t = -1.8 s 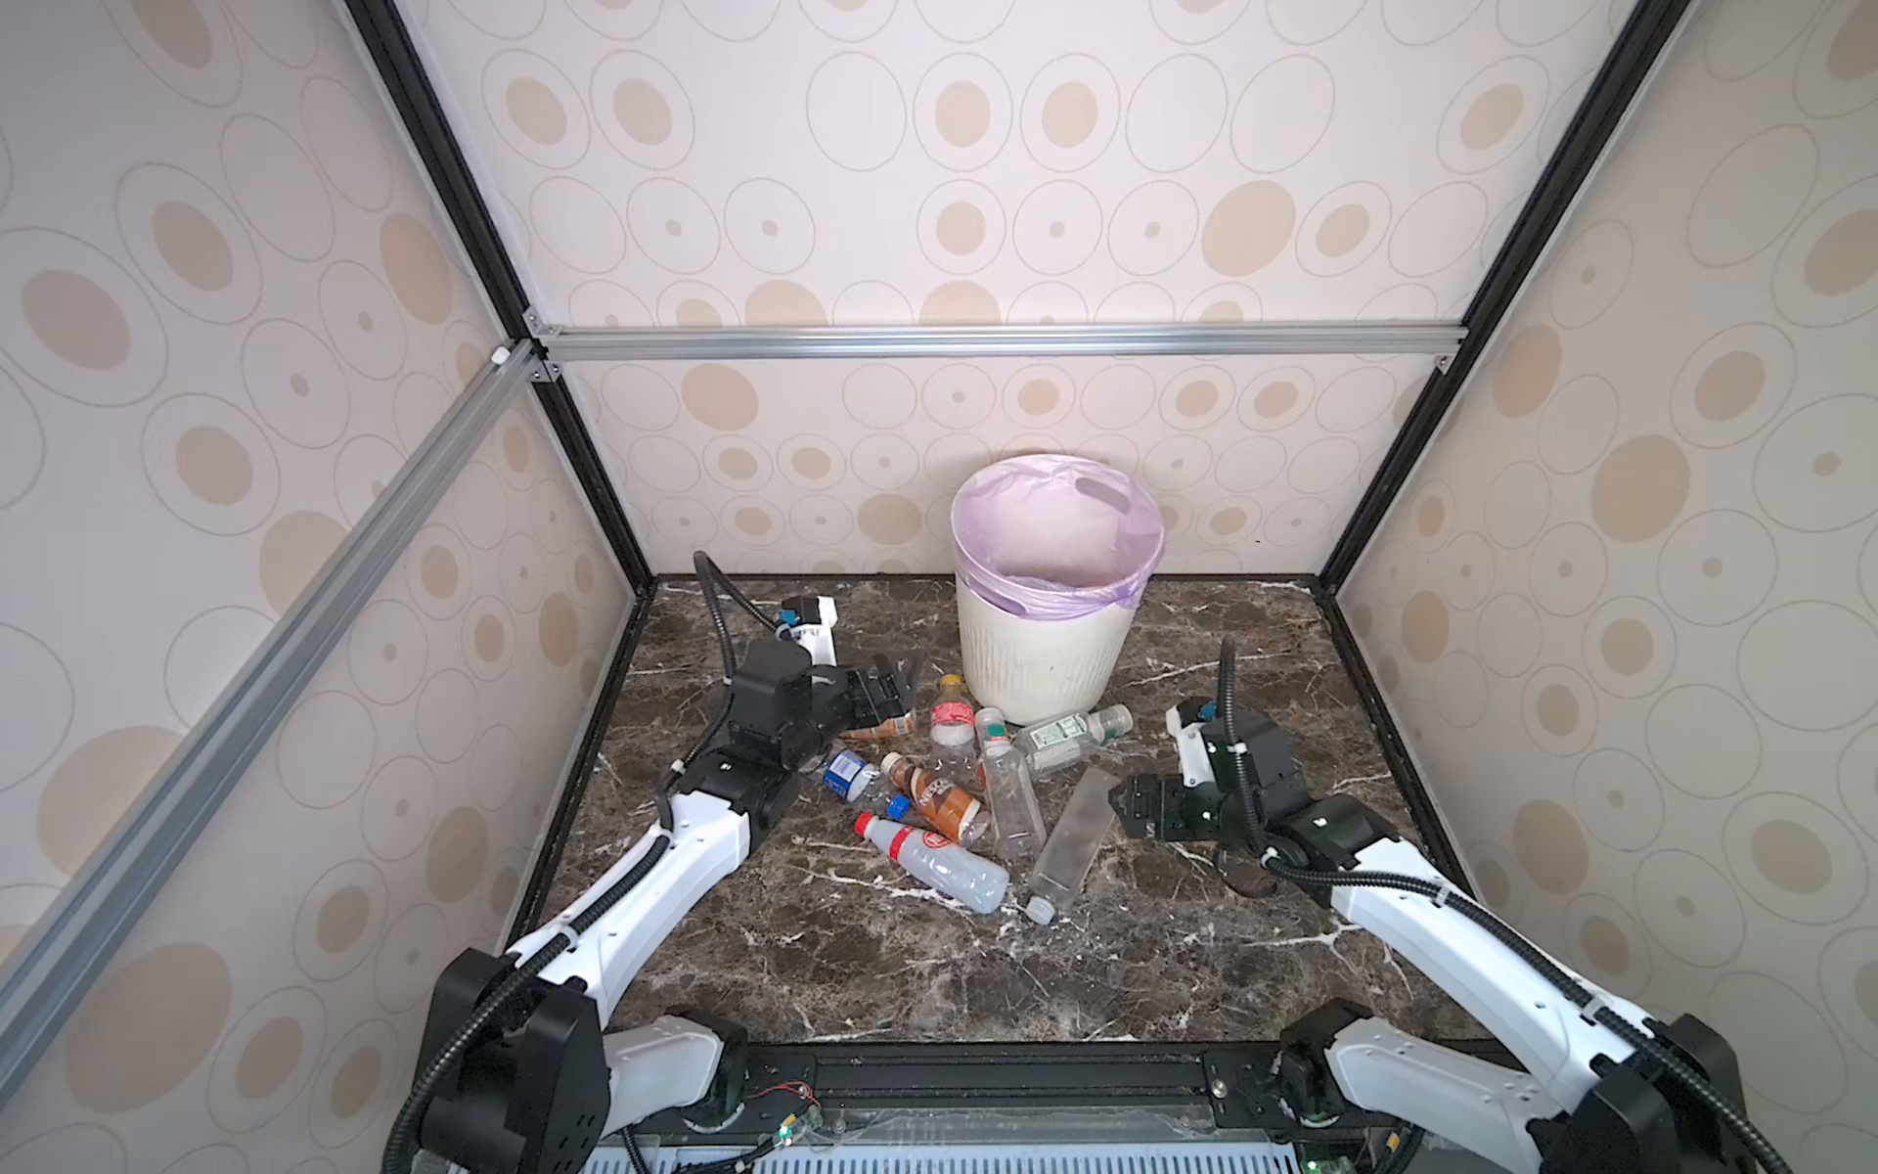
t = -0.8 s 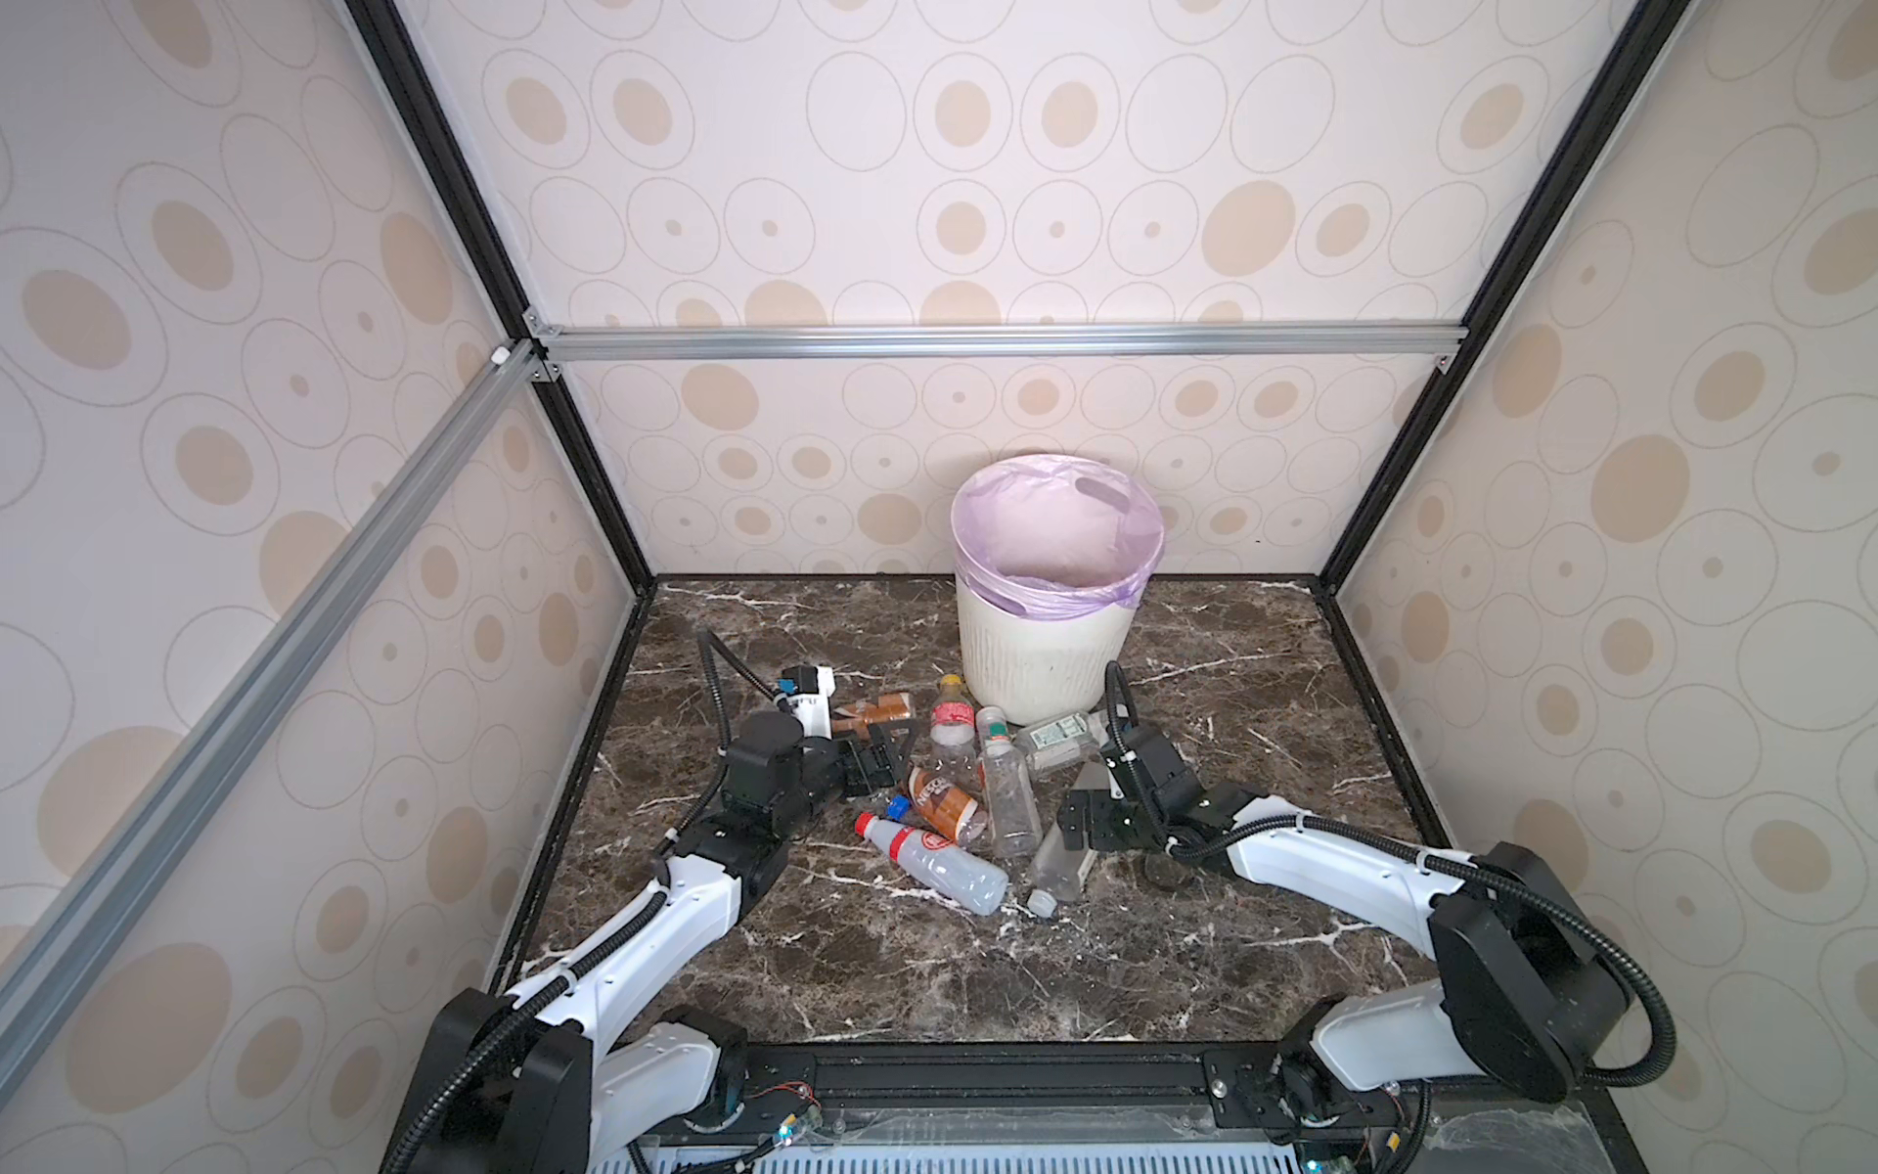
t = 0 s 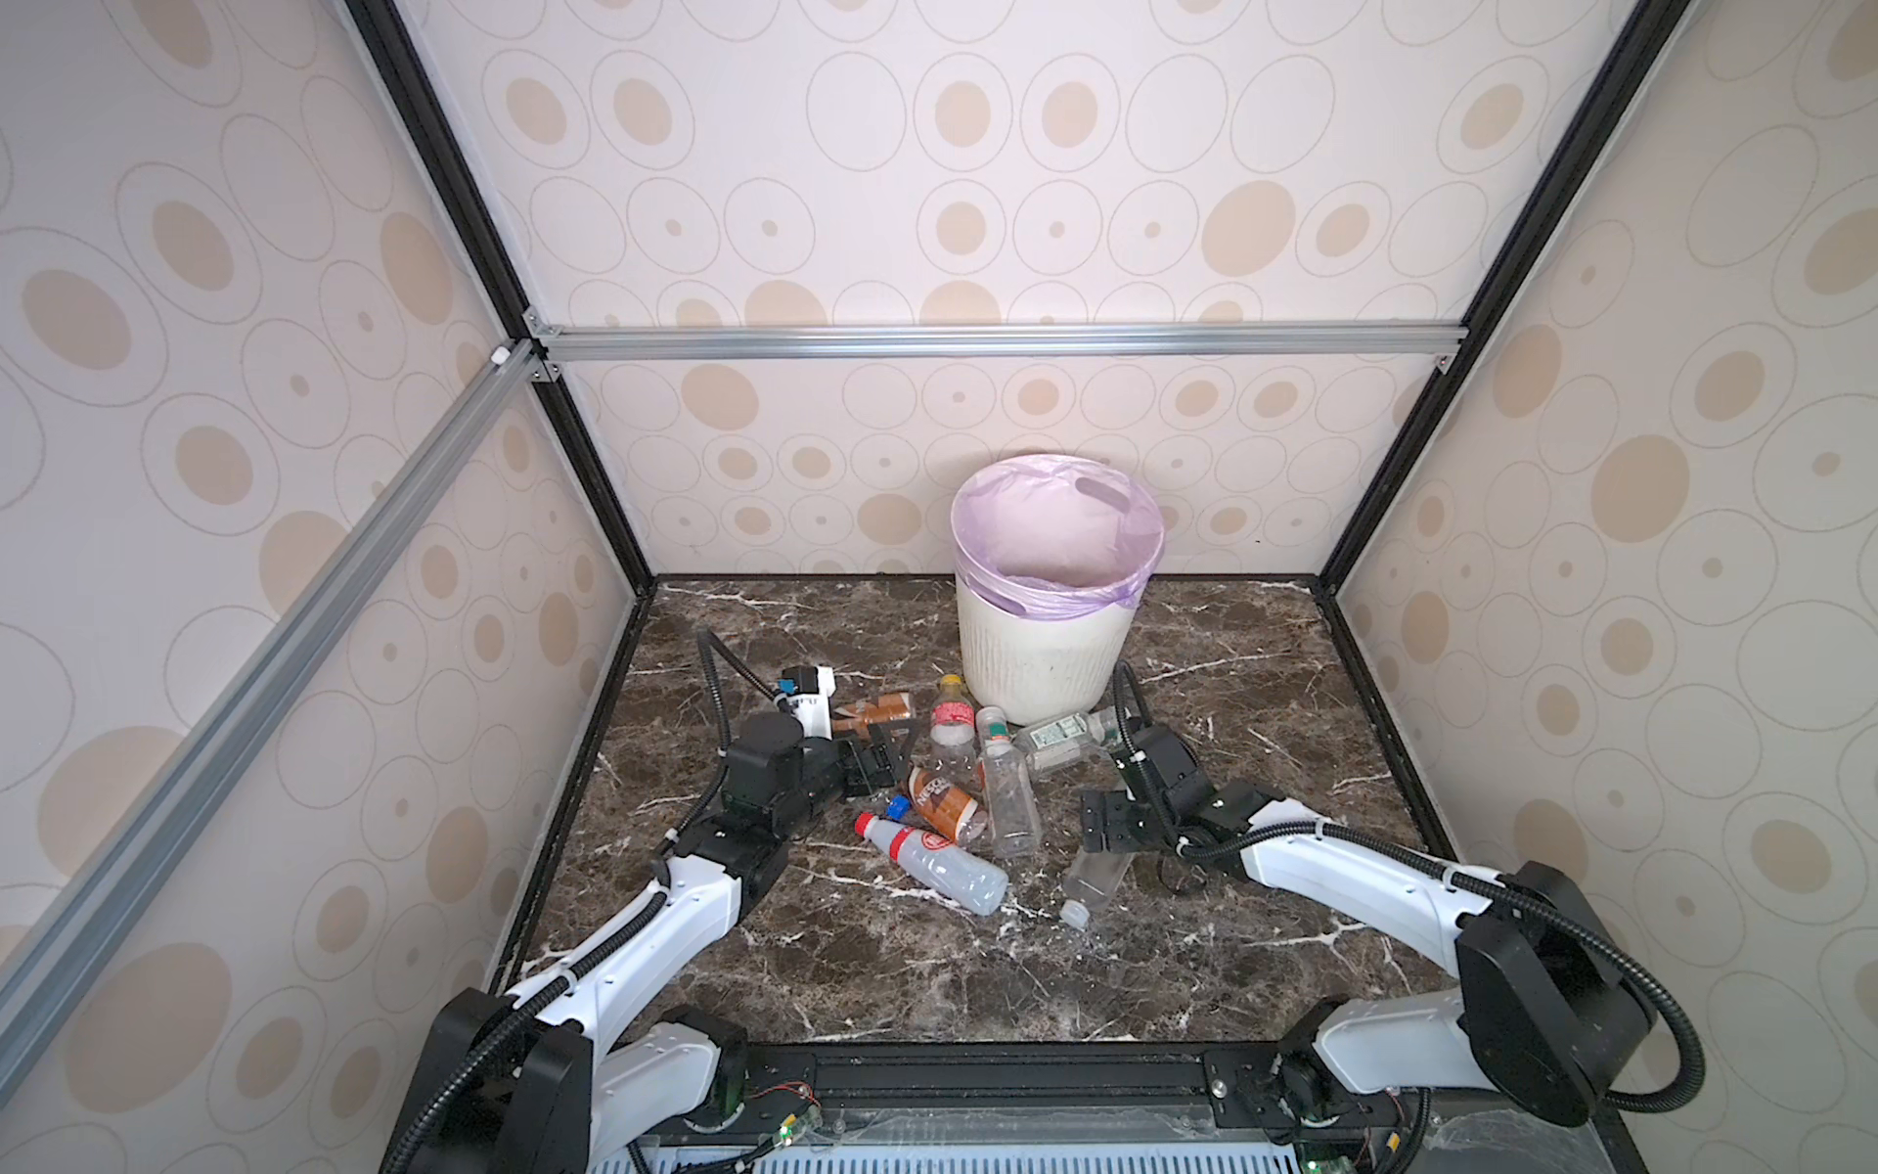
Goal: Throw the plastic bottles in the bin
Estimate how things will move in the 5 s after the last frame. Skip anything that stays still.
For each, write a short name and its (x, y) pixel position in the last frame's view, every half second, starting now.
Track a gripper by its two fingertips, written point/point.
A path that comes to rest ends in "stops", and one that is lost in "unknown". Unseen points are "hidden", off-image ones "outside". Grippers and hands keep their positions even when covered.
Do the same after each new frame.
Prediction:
clear square bottle with white cap: (1100, 851) (1118, 857) (1129, 865) (1141, 860) (1138, 842) (1141, 807) (1165, 687) (1198, 492) (1235, 334) (1177, 332) hidden
robot's left gripper: (859, 735)/(916, 726) (861, 735)/(918, 727) (862, 736)/(919, 728) (868, 742)/(924, 734) (883, 745)/(936, 738) (904, 724)/(955, 717) (909, 668)/(963, 661) (920, 611)/(977, 602) (928, 563)/(987, 558) (924, 572)/(984, 569) (921, 587)/(982, 585)
robot's right gripper: (1084, 819)/(1156, 815) (1090, 837)/(1162, 832) (1103, 830)/(1166, 822) (1108, 824)/(1147, 820) (1108, 810)/(1145, 808) (1117, 769)/(1154, 771) (1134, 637)/(1175, 638) (1169, 439)/(1215, 441) (1240, 268)/(1296, 273) (1079, 329)/(1153, 335) (1072, 344)/(1162, 351)

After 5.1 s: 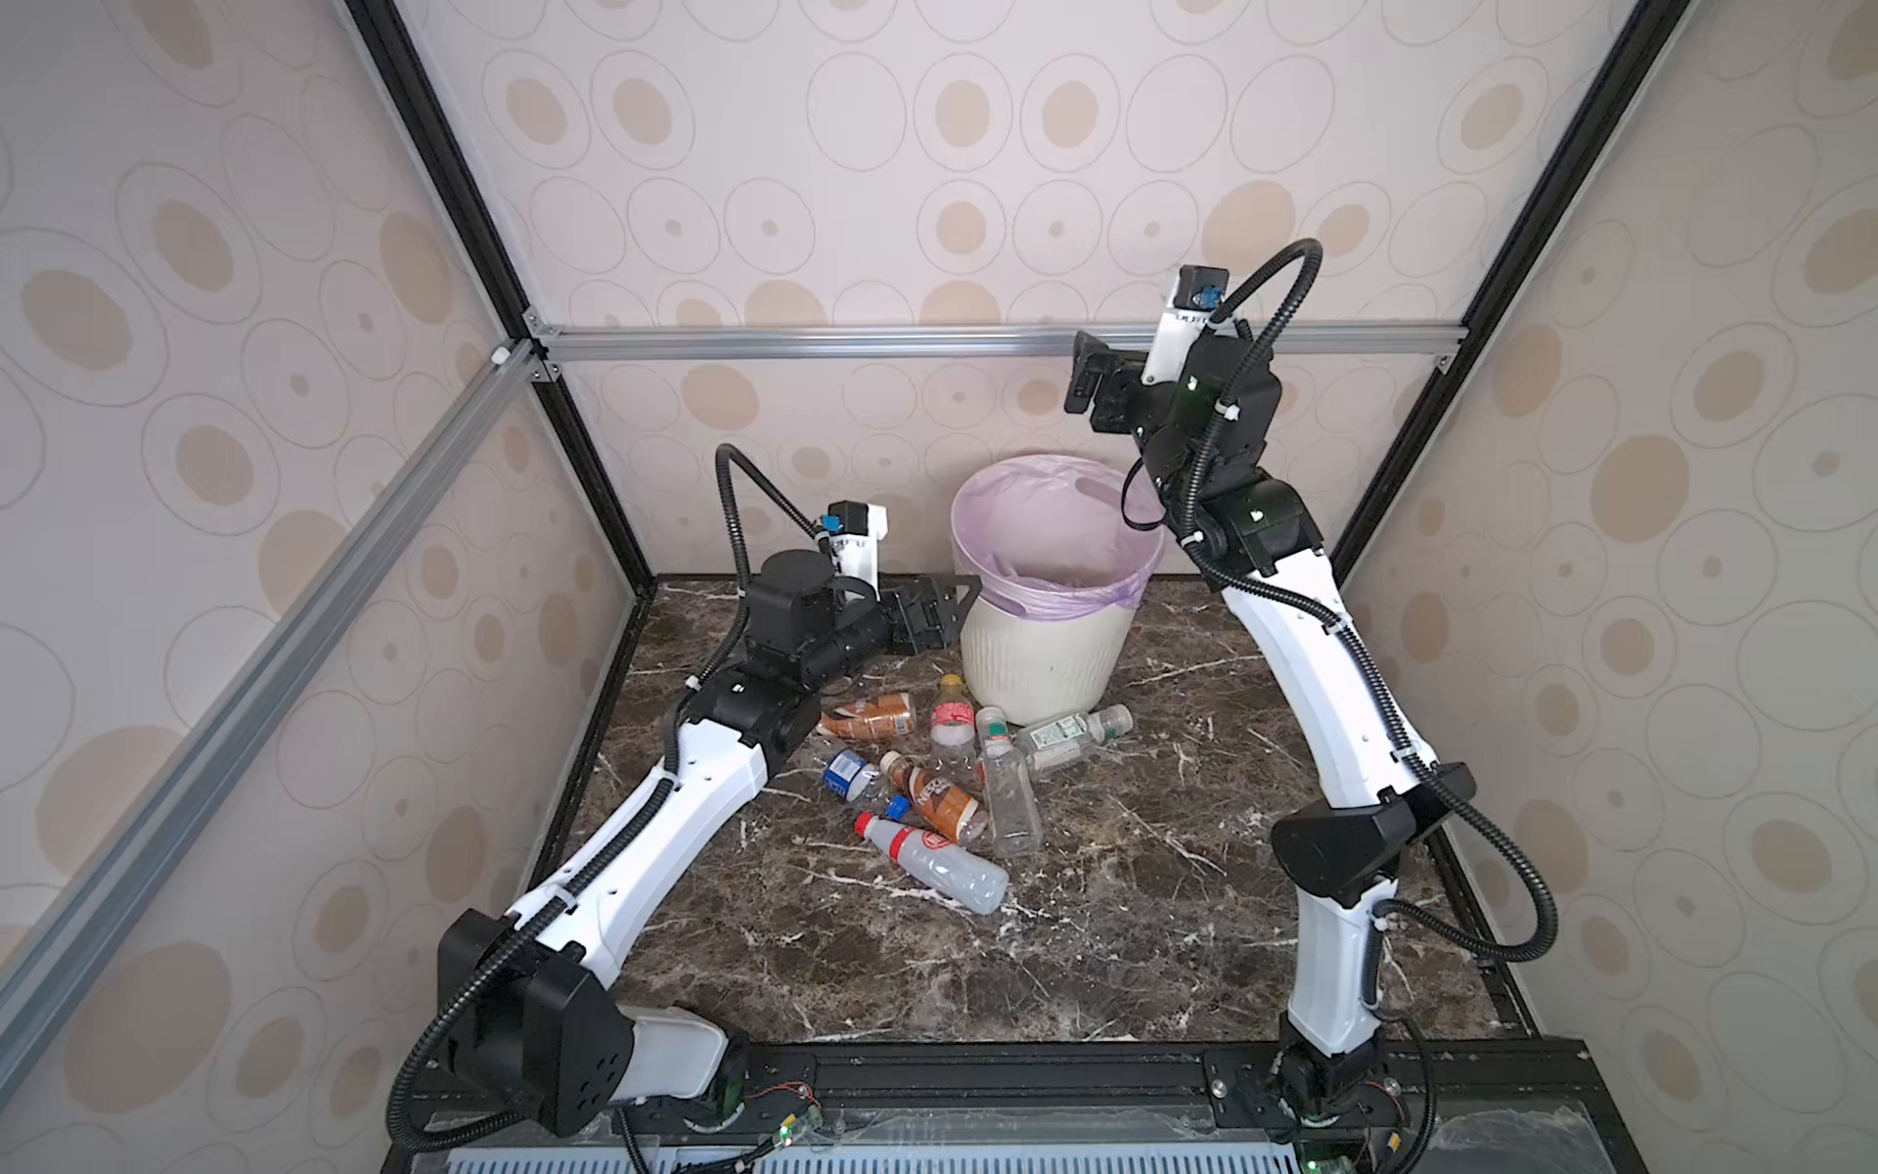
bottle with blue label and cap: (860, 781) (860, 781) (860, 781) (860, 781) (860, 781) (860, 781) (860, 786) (859, 790) (853, 791) (842, 782) (833, 733)
robot's left gripper: (920, 587)/(980, 585) (916, 599)/(977, 597) (888, 630)/(955, 621) (809, 727)/(874, 694) (794, 782)/(849, 734) (800, 797)/(848, 744) (802, 803)/(846, 750) (803, 798)/(842, 750) (807, 791)/(835, 755) (800, 786)/(826, 751) (785, 719)/(811, 691)
robot's right gripper: (1078, 338)/(1168, 346) (1076, 348)/(1166, 356) (1097, 472)/(1186, 466) (1063, 635)/(1140, 608) (1016, 681)/(1091, 645) (985, 706)/(1057, 662) stops

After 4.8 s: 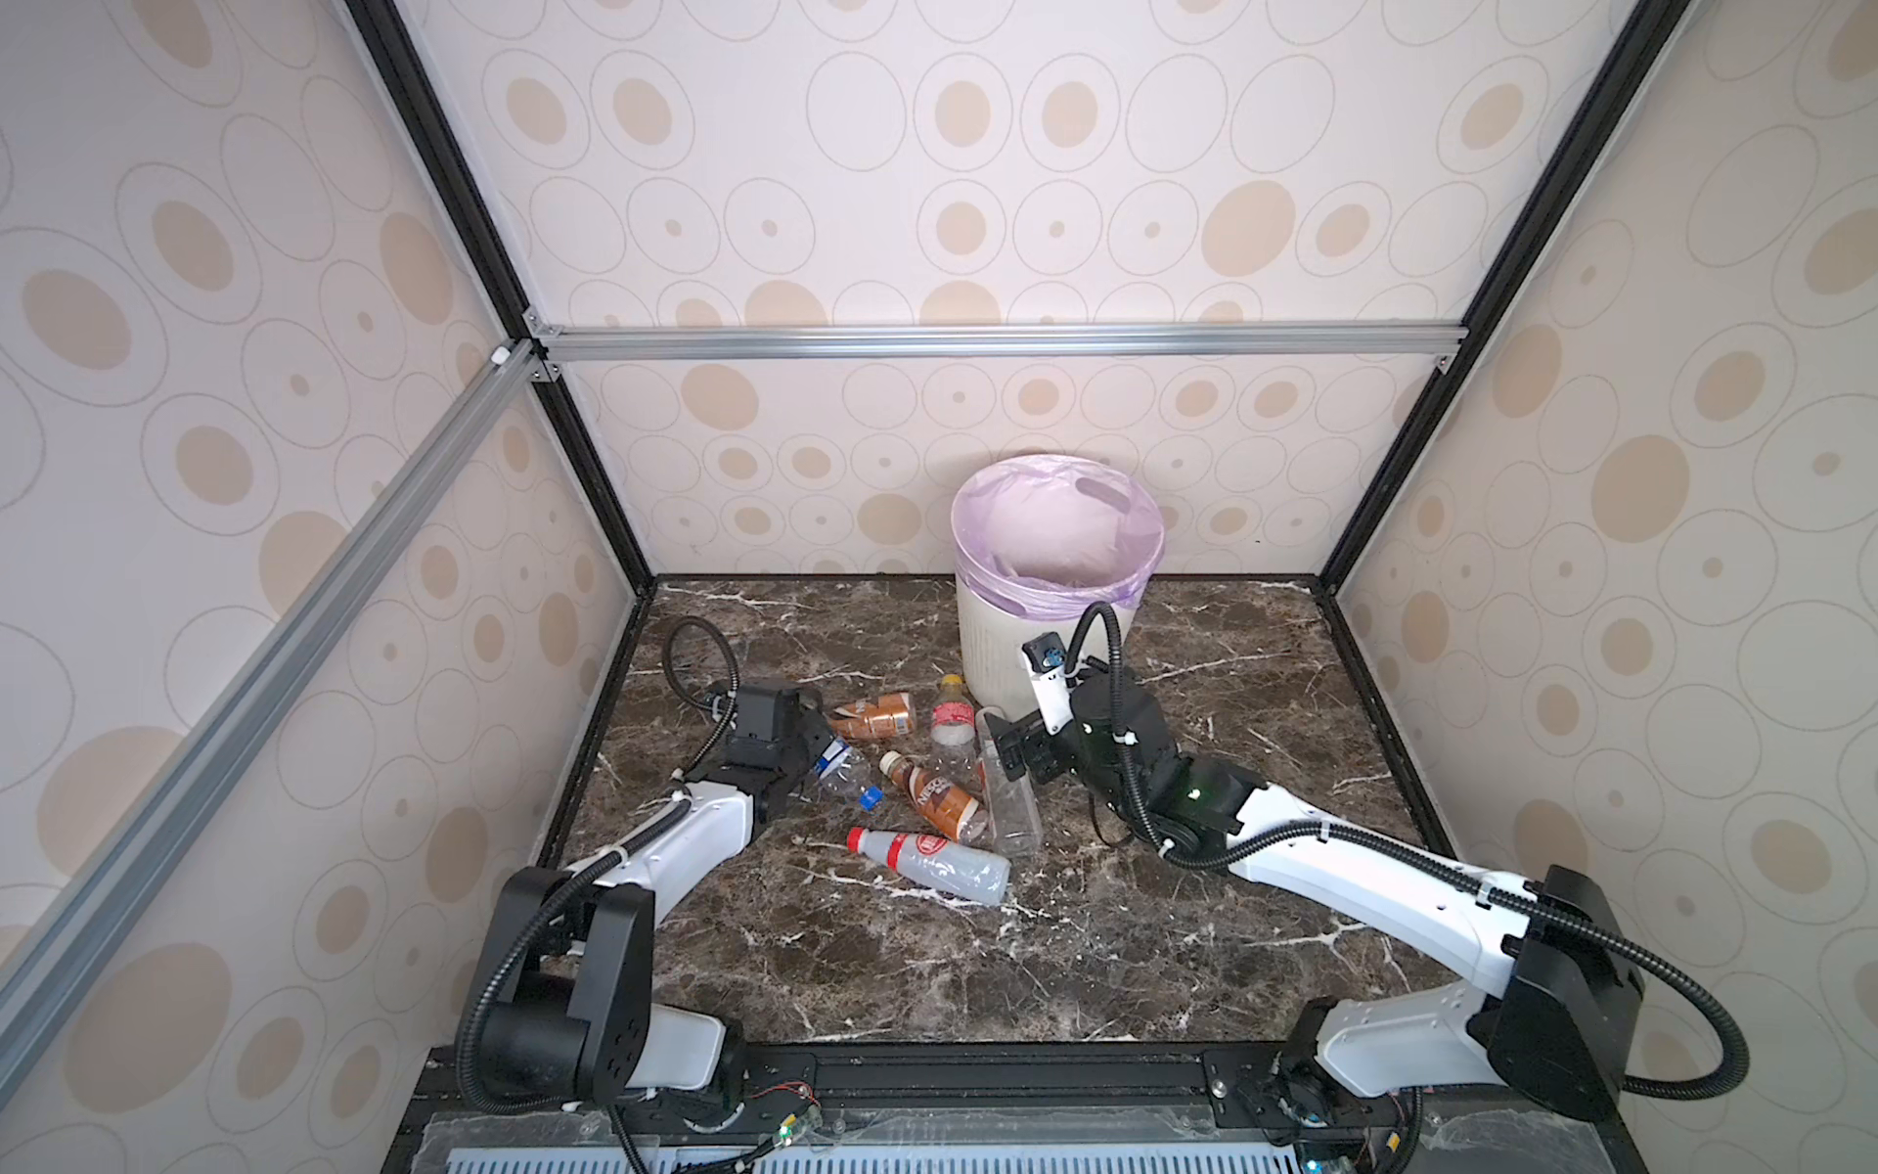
bottle with blue label and cap: (833, 766) (833, 684) (865, 550) (940, 404) (1016, 370) (1048, 414) hidden hidden hidden hidden hidden
robot's left gripper: (792, 748)/(817, 716) (785, 670)/(810, 645) (804, 509)/(830, 491) (906, 375)/(942, 369) (979, 288)/(1027, 291) (1028, 431)/(1106, 434) (1036, 395)/(1119, 398) (1000, 403)/(1085, 400) (805, 526)/(861, 488) (831, 705)/(874, 664) (822, 716)/(861, 672)
robot's right gripper: (988, 716)/(1059, 676) (987, 713)/(1059, 675) (999, 690)/(1075, 653) (1047, 651)/(1131, 618) (1099, 633)/(1187, 608) (1112, 636)/(1199, 613) (1110, 640)/(1197, 619) (1097, 652)/(1180, 627) (1017, 721)/(1088, 682) (975, 797)/(1039, 751) (940, 869)/(985, 813)

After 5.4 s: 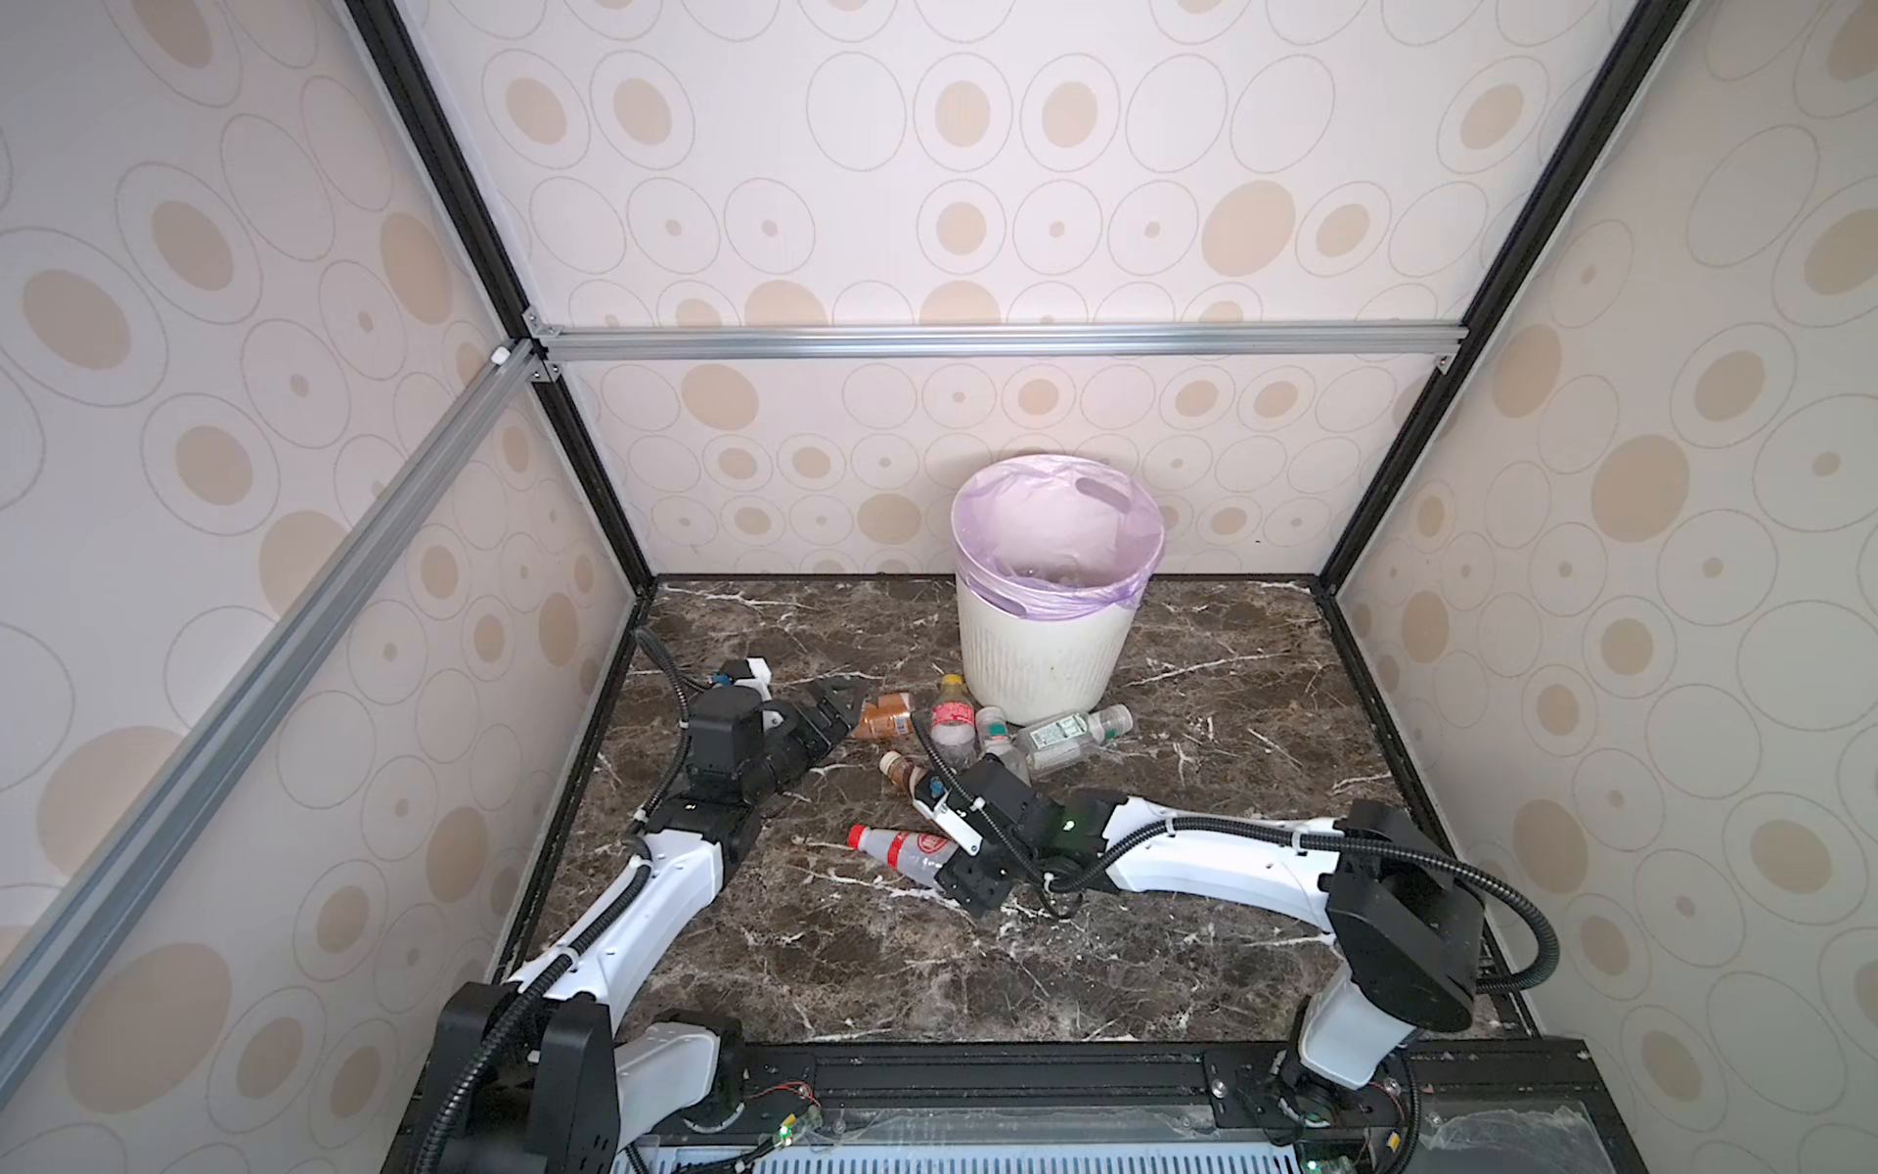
whitish bottle with red cap: (933, 863) (930, 863) (930, 860) (911, 832) (904, 738) (940, 546) (1007, 499) (1073, 453) (1085, 516) hidden hidden
robot's left gripper: (823, 731)/(861, 687) (823, 737)/(861, 693) (823, 739)/(861, 695) (811, 716)/(852, 674) (789, 692)/(833, 651) (813, 621)/(858, 589) (885, 547)/(936, 529) (899, 529)/(954, 515) (896, 535)/(952, 519) (897, 537)/(953, 521) (878, 568)/(934, 539)
robot's right gripper: (943, 885)/(980, 835) (943, 896)/(974, 853) (946, 896)/(970, 862) (932, 871)/(955, 839) (916, 773)/(942, 743) (955, 582)/(993, 557) (1076, 422)/(1132, 404) (1118, 385)/(1174, 376) (1072, 470)/(1158, 452) (1085, 453)/(1175, 436) (1060, 481)/(1148, 458)

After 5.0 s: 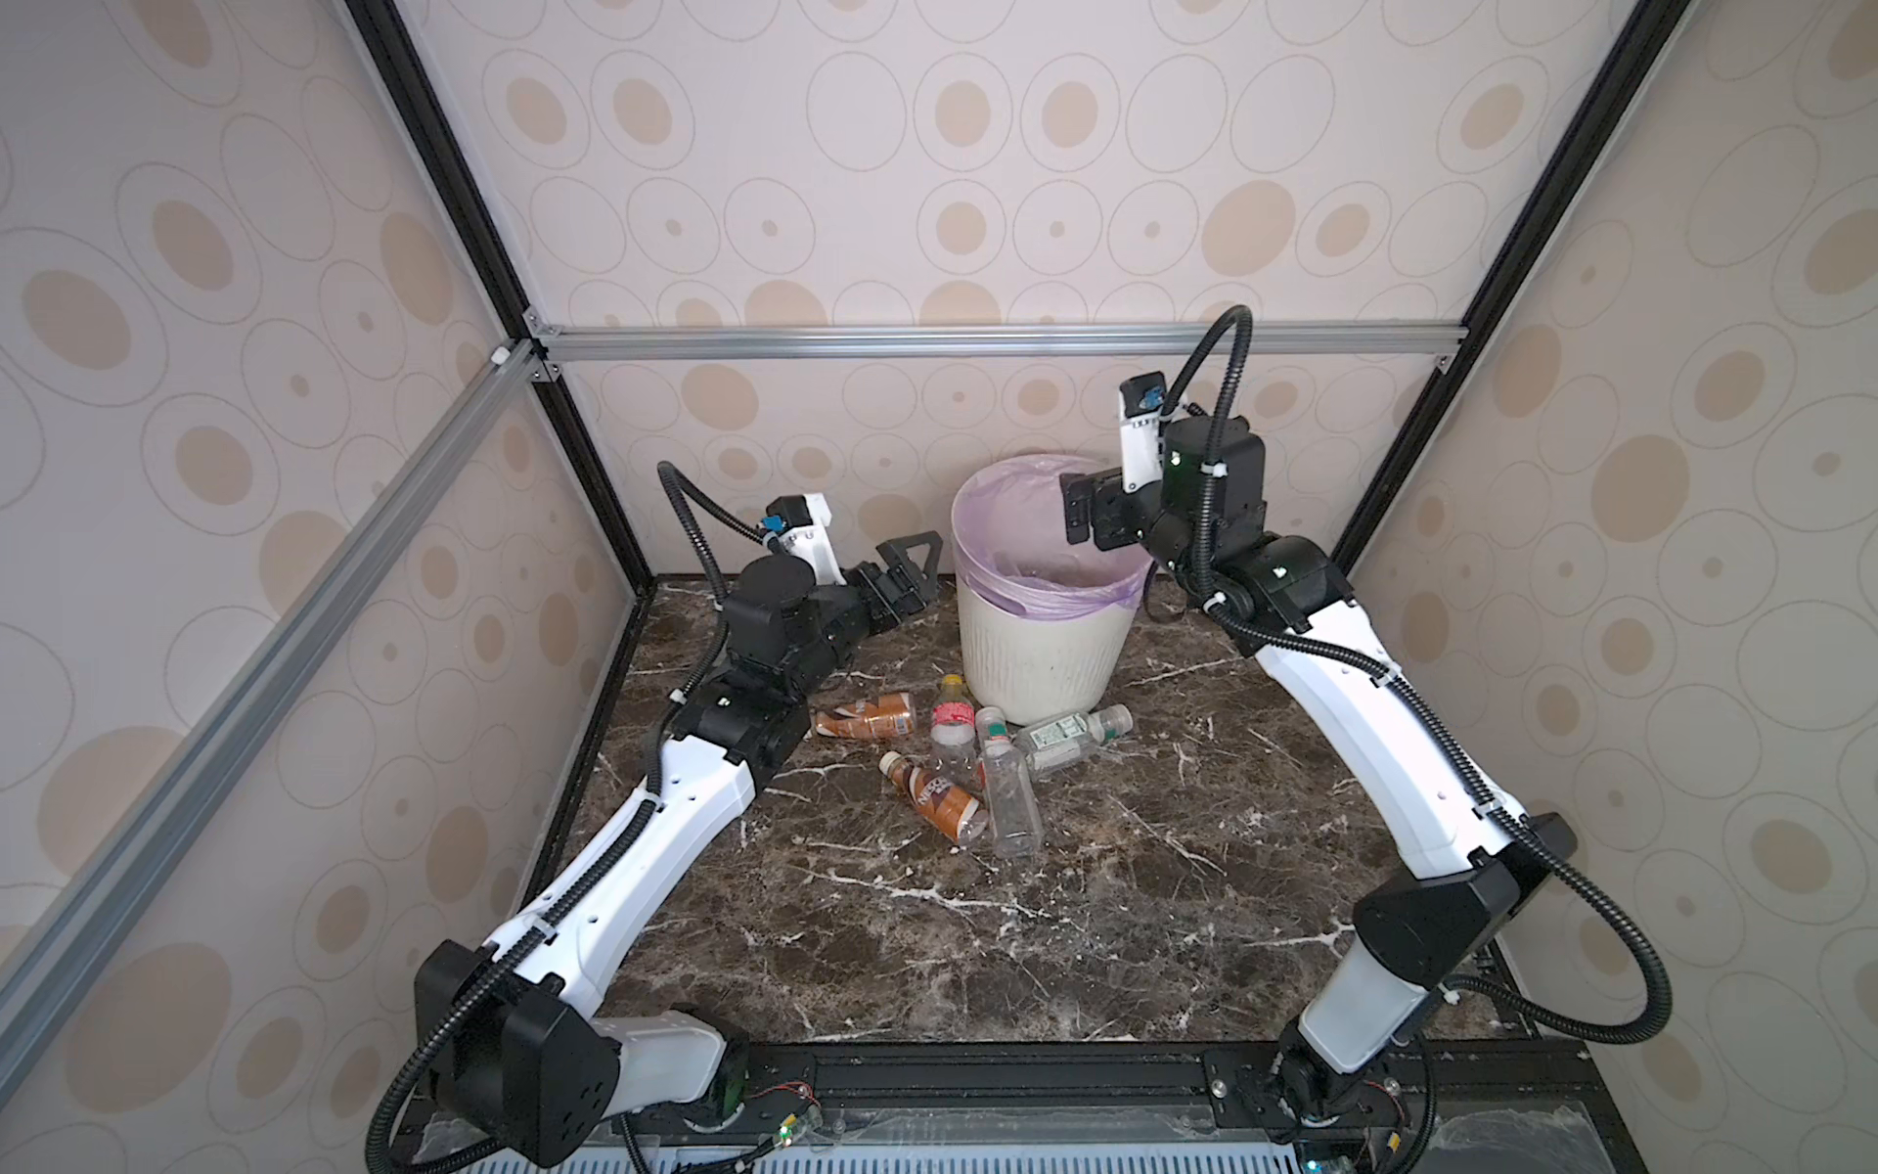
brown bottle with cream cap: (866, 716) (866, 716) (866, 716) (866, 716) (868, 719) (870, 724) (860, 706) (870, 645) (907, 574) (937, 537) (958, 532)
robot's left gripper: (878, 568)/(934, 539) (812, 687)/(845, 623) (809, 737)/(829, 667) (817, 754)/(829, 689) (827, 747)/(834, 708) (833, 739)/(837, 715) (821, 715)/(827, 690) (815, 640)/(824, 616) (854, 531)/(872, 512) (912, 495)/(935, 485) (931, 490)/(954, 484)
robot's right gripper: (1060, 481)/(1148, 458) (937, 635)/(1003, 579) (927, 665)/(989, 607) (931, 669)/(993, 612) (939, 663)/(1005, 607) (941, 664)/(1007, 609) (949, 667)/(1016, 613) (957, 674)/(1025, 621) (969, 665)/(1040, 613) (972, 585)/(1045, 536) (939, 579)/(995, 537)

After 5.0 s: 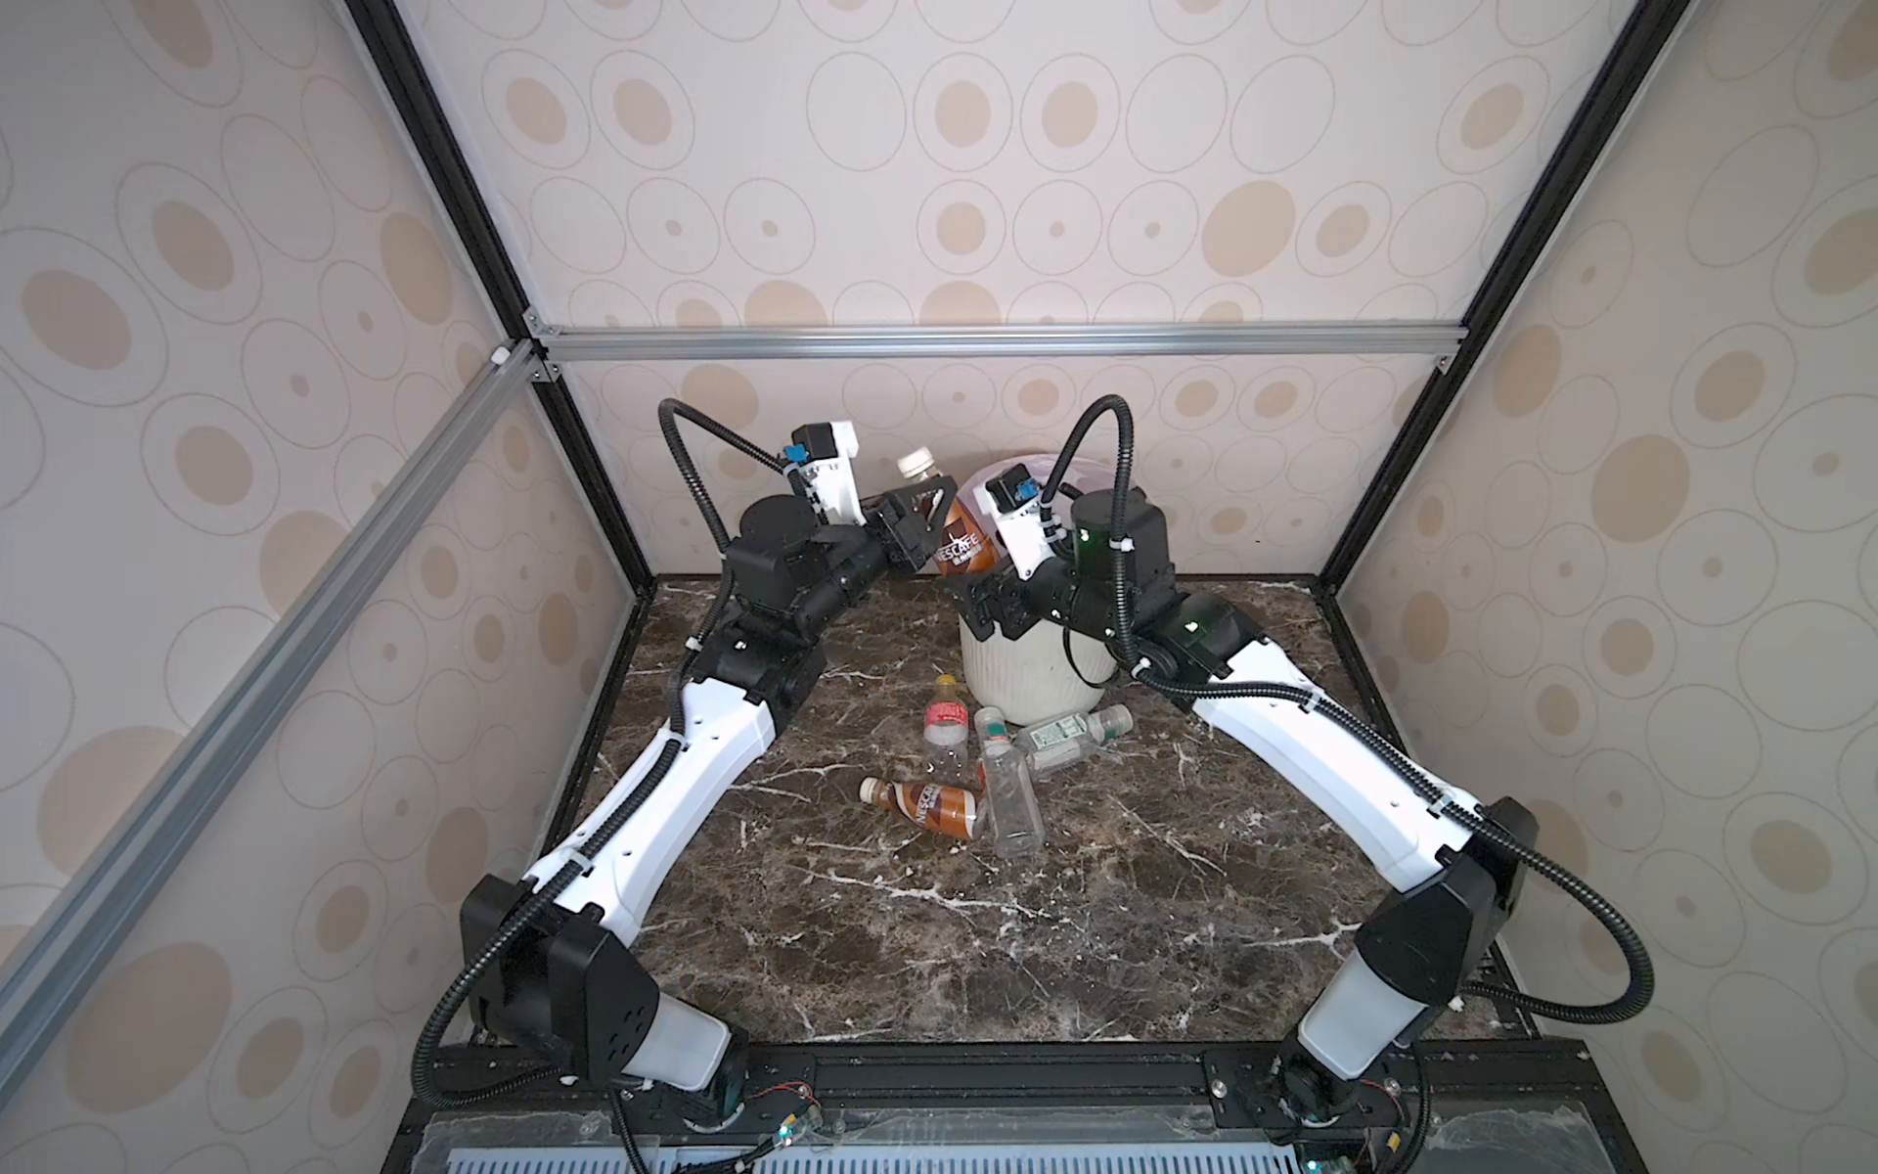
brown bottle with cream cap: (957, 531) (971, 543) (993, 538) (1115, 444) (1222, 387) (1029, 564) stops
robot's left gripper: (931, 490)/(954, 484) (923, 492)/(956, 484) (880, 510)/(937, 491) (853, 498)/(921, 487) (859, 505)/(929, 497) (851, 506)/(926, 500) (823, 535)/(904, 534) (831, 653)/(903, 636) (835, 776)/(894, 733) (854, 826)/(886, 758) (868, 822)/(893, 758)
robot's right gripper: (939, 581)/(997, 538) (942, 565)/(978, 541) (965, 564)/(1001, 545) (1097, 440)/(1148, 426) (1162, 367)/(1224, 361) (1060, 478)/(1148, 464) (1065, 483)/(1153, 472) (1044, 552)/(1128, 529) (1006, 683)/(1077, 644) (1012, 737)/(1080, 697) (1017, 753)/(1085, 711)

